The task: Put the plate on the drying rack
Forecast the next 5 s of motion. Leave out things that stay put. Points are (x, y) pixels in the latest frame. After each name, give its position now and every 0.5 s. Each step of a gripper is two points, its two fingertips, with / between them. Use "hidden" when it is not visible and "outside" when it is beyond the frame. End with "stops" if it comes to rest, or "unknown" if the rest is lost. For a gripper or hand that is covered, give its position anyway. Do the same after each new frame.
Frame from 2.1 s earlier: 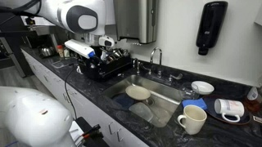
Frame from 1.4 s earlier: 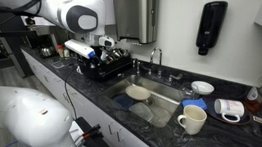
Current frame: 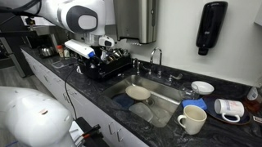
gripper: (100, 76)/(89, 70) (100, 76)/(89, 70) (110, 81)/(97, 78) (124, 77)/(111, 79) (126, 77)/(113, 80) (128, 74)/(117, 79) (128, 77)/(119, 82) (132, 84)/(124, 88) (135, 88)/(127, 92) (132, 90)/(125, 94) (131, 93)/(124, 96)

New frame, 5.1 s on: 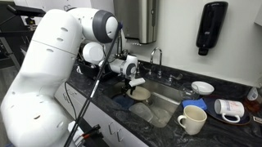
beige plate: (138, 93) (138, 92) (139, 91) (138, 90) (134, 87) (130, 82) (127, 77) (124, 73) (120, 68) (116, 64) (116, 61)
gripper: (131, 94)/(125, 96) (130, 95)/(128, 96) (129, 93)/(128, 93) (129, 89)/(128, 89) (124, 86)/(124, 87) (121, 80)/(120, 80) (117, 76)/(117, 76) (116, 76)/(116, 77) (108, 71)/(108, 71) (107, 59)/(106, 59) (107, 58)/(106, 58)

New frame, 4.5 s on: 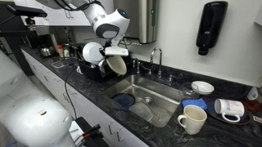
beige plate: (116, 65) (116, 61) (115, 57) (114, 55) (114, 54) (111, 49) (108, 44) (107, 43) (106, 42) (100, 42) (97, 45)
gripper: (107, 59)/(106, 59) (107, 58)/(106, 58) (106, 51)/(105, 51) (108, 44)/(107, 43) (107, 44)/(107, 43) (103, 38)/(102, 37) (104, 34)/(103, 34) (100, 33)/(99, 33) (100, 33)/(99, 32) (97, 29)/(96, 29) (91, 33)/(91, 32)

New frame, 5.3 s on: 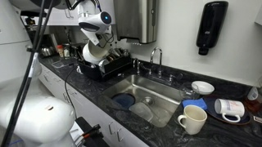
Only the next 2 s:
beige plate: (98, 49) (102, 54) (101, 53) (99, 53) (97, 54)
gripper: (94, 36)/(93, 36) (99, 43)/(98, 42) (98, 43)/(98, 42) (97, 45)/(94, 40) (99, 45)/(92, 37)

